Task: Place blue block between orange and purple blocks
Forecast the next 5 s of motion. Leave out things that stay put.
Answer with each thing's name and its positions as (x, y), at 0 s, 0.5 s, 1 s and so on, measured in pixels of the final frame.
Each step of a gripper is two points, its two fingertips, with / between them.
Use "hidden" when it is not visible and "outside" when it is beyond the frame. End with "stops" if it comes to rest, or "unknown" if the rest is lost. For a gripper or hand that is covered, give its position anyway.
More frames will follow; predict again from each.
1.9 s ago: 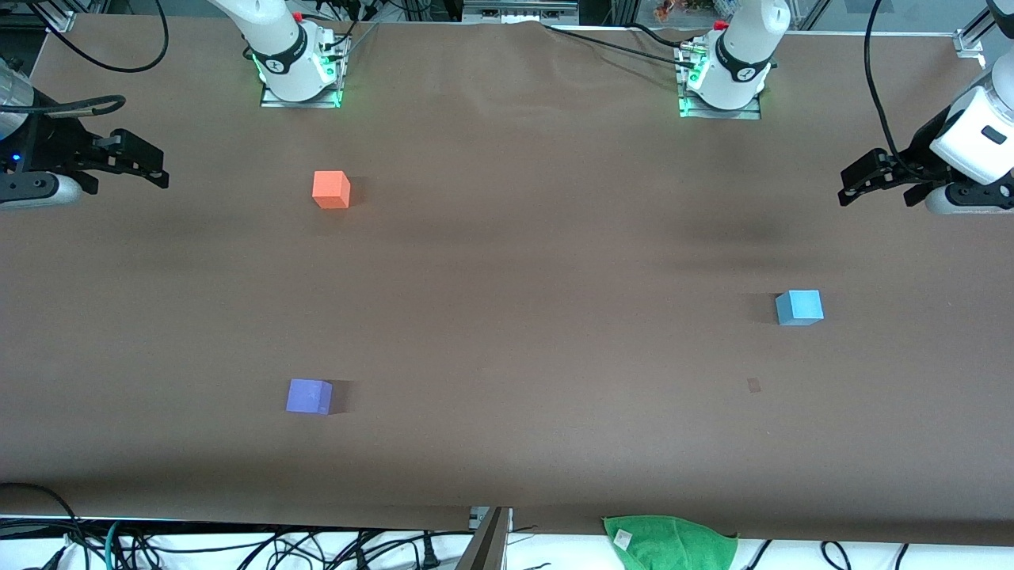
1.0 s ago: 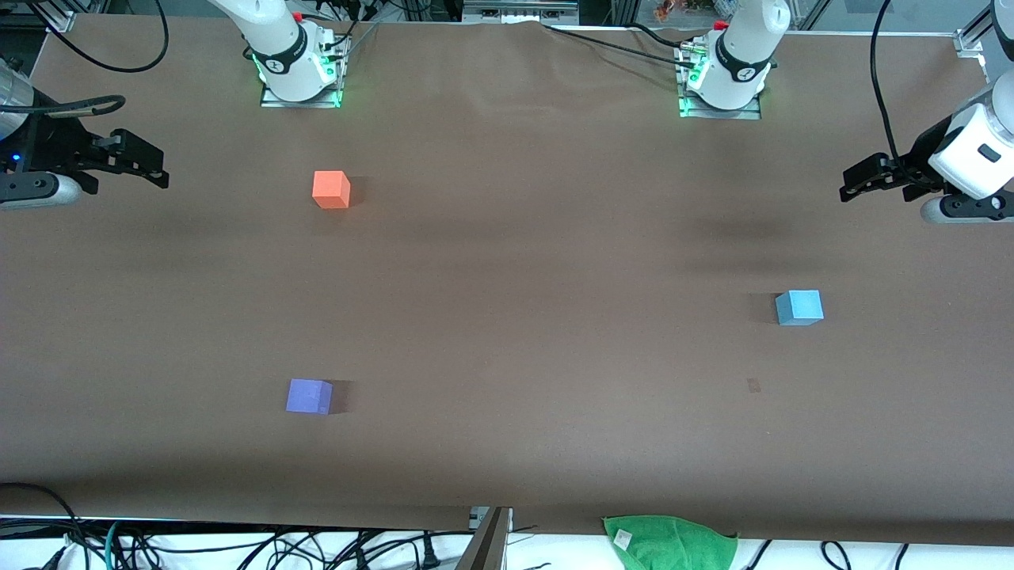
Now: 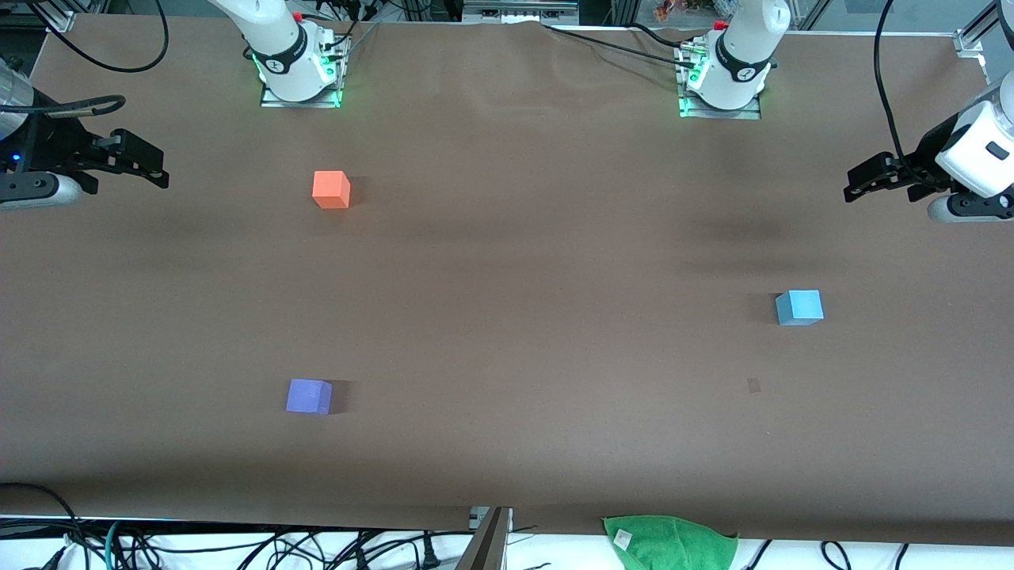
light blue block: (799, 307) (799, 307) (799, 307) (799, 307) (799, 307) (799, 307) (800, 307) (785, 293) (767, 277) hidden hidden
robot's left gripper: (847, 196)/(906, 195) (845, 202)/(903, 201) (845, 229)/(904, 227) (820, 282)/(870, 283) (793, 302)/(839, 306) (776, 305)/(819, 310) (779, 309)/(806, 312) (787, 291)/(816, 296) (688, 264)/(718, 271) (565, 271)/(593, 275) (500, 271)/(526, 273)
robot's right gripper: (99, 187)/(164, 182) (99, 187)/(164, 182) (99, 187)/(164, 182) (99, 187)/(164, 182) (99, 187)/(164, 182) (99, 188)/(164, 183) (93, 192)/(158, 188) (77, 193)/(143, 190) (85, 194)/(151, 190) (91, 206)/(158, 200) (100, 210)/(165, 204)

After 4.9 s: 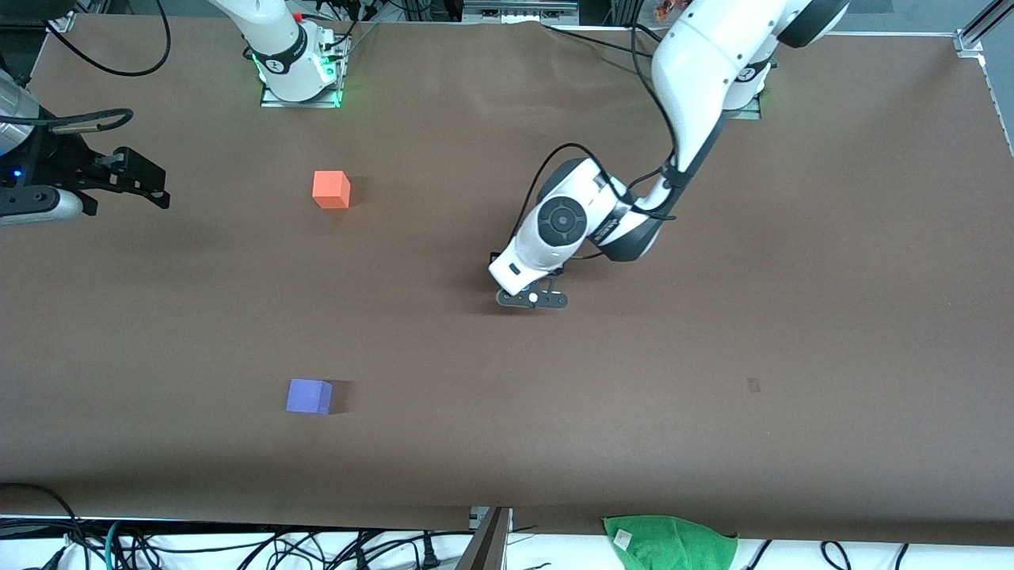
light blue block: hidden hidden (507, 280) (507, 280) (507, 280) (507, 280) (507, 280) (507, 280) (440, 285) (351, 290) (315, 291)
robot's left gripper: (504, 270)/(531, 272) (492, 279)/(522, 280) (493, 272)/(537, 271) (608, 264)/(662, 258) (767, 254)/(829, 255) (835, 213)/(903, 218) (835, 188)/(899, 197) stops
robot's right gripper: (98, 209)/(164, 203) (124, 231)/(185, 226) (145, 244)/(203, 239) (229, 259)/(280, 249) (382, 274)/(428, 273) (467, 273)/(509, 272) (488, 272)/(529, 270) (492, 280)/(524, 278) (441, 305)/(468, 303) (335, 300)/(364, 298) (304, 283)/(330, 282)

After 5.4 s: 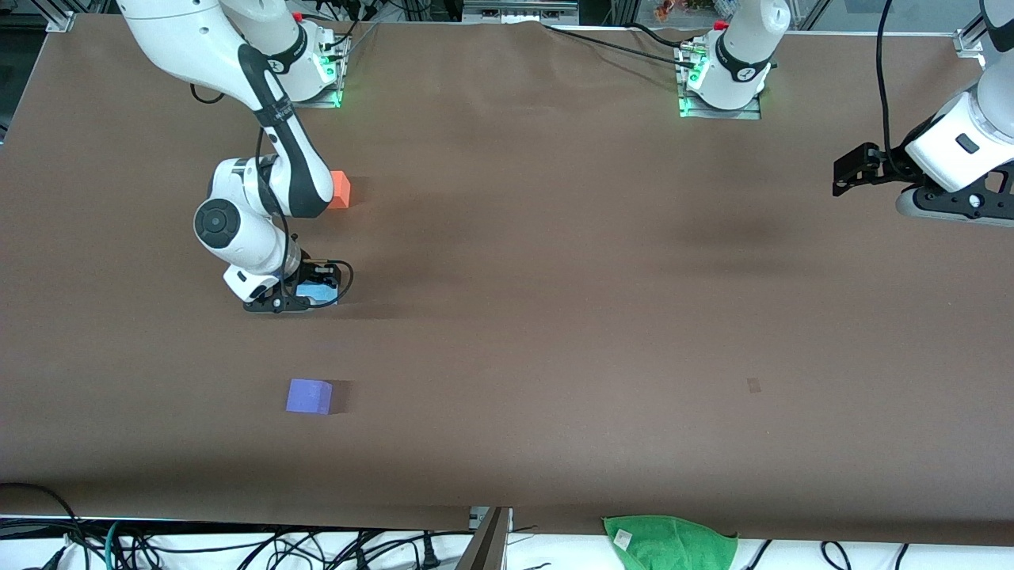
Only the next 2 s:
robot's right gripper: (307, 285)/(332, 284) (303, 287)/(336, 286) (289, 273)/(333, 270) (210, 212)/(264, 204) (137, 204)/(195, 200)

